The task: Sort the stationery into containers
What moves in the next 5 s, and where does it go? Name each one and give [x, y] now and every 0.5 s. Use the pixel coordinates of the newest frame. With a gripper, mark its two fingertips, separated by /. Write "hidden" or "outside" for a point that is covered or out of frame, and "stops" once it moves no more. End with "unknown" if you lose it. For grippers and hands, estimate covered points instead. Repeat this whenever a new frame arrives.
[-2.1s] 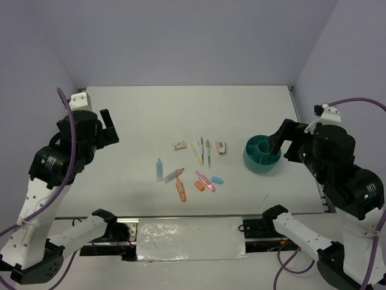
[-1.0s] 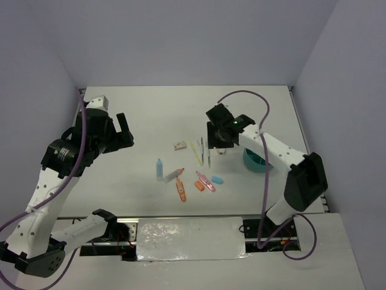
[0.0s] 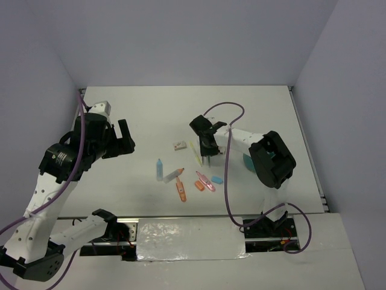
green pen: [209, 153] [209, 153] [210, 152] [223, 145] [238, 142] [241, 149] [239, 150] [236, 151] [226, 150] [210, 147] [202, 145]
clear pen cap: [198, 143] [198, 143] [198, 143] [198, 143] [198, 143] [198, 143] [198, 143] [198, 143] [199, 126] [203, 99] [203, 105]
robot's left gripper: [110, 147]/[134, 143] [110, 148]/[134, 145] [111, 149]/[135, 146] [143, 146]/[164, 142] [189, 133]/[198, 130] [194, 137]/[199, 135] [193, 143]/[199, 141] [195, 143]/[198, 142] [198, 131]/[200, 131] [199, 94]/[201, 94] [201, 104]/[202, 104]
robot's right gripper: [206, 155]/[211, 155] [208, 157]/[210, 156] [210, 155]/[211, 155] [218, 130]/[219, 130] [240, 148]/[241, 148] [242, 154]/[244, 154] [240, 154]/[241, 154] [238, 155]/[240, 155] [229, 154]/[230, 154] [204, 156]/[205, 155] [203, 152]/[203, 151]

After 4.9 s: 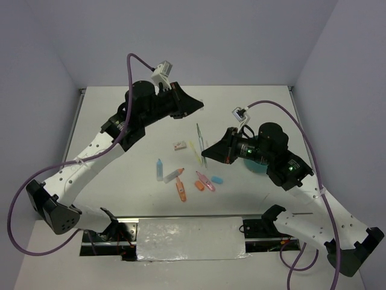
green pen: [202, 146] [206, 141] [207, 139] [207, 138] [207, 138] [207, 138] [206, 139] [205, 137] [204, 135] [203, 131] [202, 128]
clear pen cap: [203, 105] [203, 106] [204, 109] [204, 109] [204, 112] [202, 112] [201, 110] [201, 110] [200, 110] [199, 107] [198, 105]
robot's left gripper: [201, 104]/[202, 104] [202, 105]/[203, 105] [203, 108]/[204, 108] [204, 108]/[204, 108] [203, 112]/[204, 112] [201, 110]/[201, 109] [201, 109]/[201, 108] [200, 109]/[201, 109] [200, 109]/[201, 109] [200, 107]/[201, 107] [197, 103]/[198, 103]
robot's right gripper: [202, 152]/[203, 152] [206, 148]/[206, 148] [207, 145]/[207, 145] [207, 145]/[207, 145] [207, 144]/[208, 144] [207, 145]/[208, 145] [205, 146]/[206, 146] [204, 144]/[205, 144] [204, 141]/[205, 141] [203, 135]/[204, 135] [202, 130]/[203, 130]

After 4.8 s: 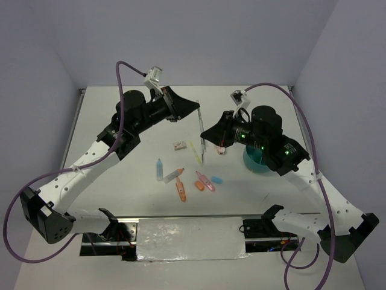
green pen: [202, 129] [202, 127] [203, 126] [201, 126] [201, 127] [201, 116] [212, 96] [231, 101] [261, 115] [271, 130] [270, 140]
clear pen cap: [198, 106] [197, 104] [199, 105] [197, 106] [195, 108] [199, 96] [214, 75] [235, 83] [267, 100] [279, 115] [276, 129]
robot's left gripper: [198, 106]/[199, 106] [197, 104]/[198, 104] [199, 106]/[200, 106] [198, 108]/[198, 108] [197, 111]/[197, 111] [198, 116]/[199, 116] [206, 158]/[206, 158] [178, 148]/[193, 148] [165, 151]/[181, 153] [161, 160]/[177, 163] [159, 162]/[176, 166]
robot's right gripper: [202, 133]/[203, 133] [202, 131]/[203, 131] [203, 130]/[204, 129] [202, 130]/[203, 130] [202, 131]/[203, 130] [202, 127]/[203, 127] [208, 89]/[209, 88] [227, 107]/[228, 106] [262, 122]/[264, 123] [270, 132]/[271, 133] [269, 140]/[271, 141]

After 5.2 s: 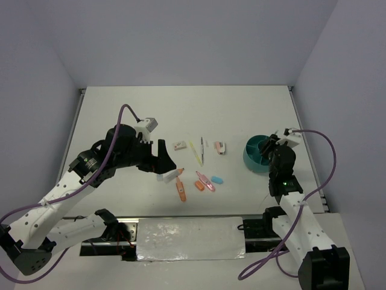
dark blue pen: [202, 150] [202, 150] [202, 150] [202, 150] [202, 149] [200, 141] [239, 120] [257, 139] [258, 147] [257, 149] [257, 150]
robot's left gripper: [159, 162]/[176, 166] [157, 161]/[175, 164] [140, 160]/[161, 156] [141, 161]/[161, 157] [141, 165]/[162, 160] [144, 164]/[164, 160] [180, 148]/[191, 146] [215, 137]/[220, 136] [211, 141]/[215, 140] [212, 143]/[214, 143] [212, 145]/[215, 144]
robot's right gripper: [266, 139]/[274, 143] [261, 123]/[278, 127] [222, 136]/[228, 136] [201, 151]/[208, 151] [201, 152]/[205, 152] [201, 142]/[201, 142] [243, 118]/[243, 118] [260, 140]/[260, 140] [259, 148]/[259, 148] stops

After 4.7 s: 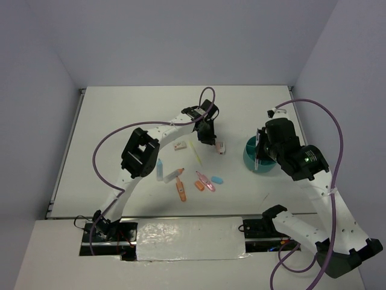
robot's left gripper: [211, 145]/[214, 144] [213, 144]/[216, 144] [214, 144]/[217, 143] [215, 139]/[220, 138] [210, 140]/[214, 139] [209, 142]/[213, 142] [210, 144]/[213, 144] [211, 146]/[215, 145] stops

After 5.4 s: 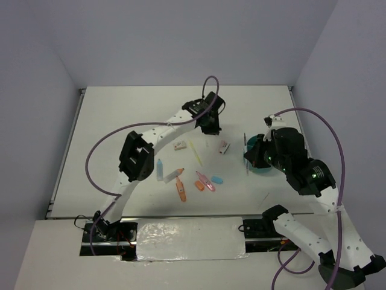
dark blue pen: [246, 154] [221, 148] [203, 140] [200, 141] [200, 140] [199, 139] [199, 141] [200, 140] [201, 138] stops
clear pen cap: [218, 133] [204, 112] [195, 105] [195, 106] [196, 108] stops
robot's left gripper: [215, 134]/[217, 133] [196, 105]/[197, 104] [194, 104]/[194, 104] [194, 106]/[195, 106] [195, 107]/[196, 107] [197, 110]/[198, 109] [197, 108]/[198, 108] [198, 106]/[198, 106] [198, 107]/[198, 107] stops
robot's right gripper: [246, 154]/[246, 154] [214, 150]/[214, 150] [202, 141]/[202, 141] [200, 141]/[200, 141] [200, 141]/[200, 141] [199, 139]/[199, 139] [199, 140]/[199, 140] [200, 139]/[200, 139] [201, 139]/[201, 139] [201, 139]/[201, 139] [202, 136]/[202, 136]

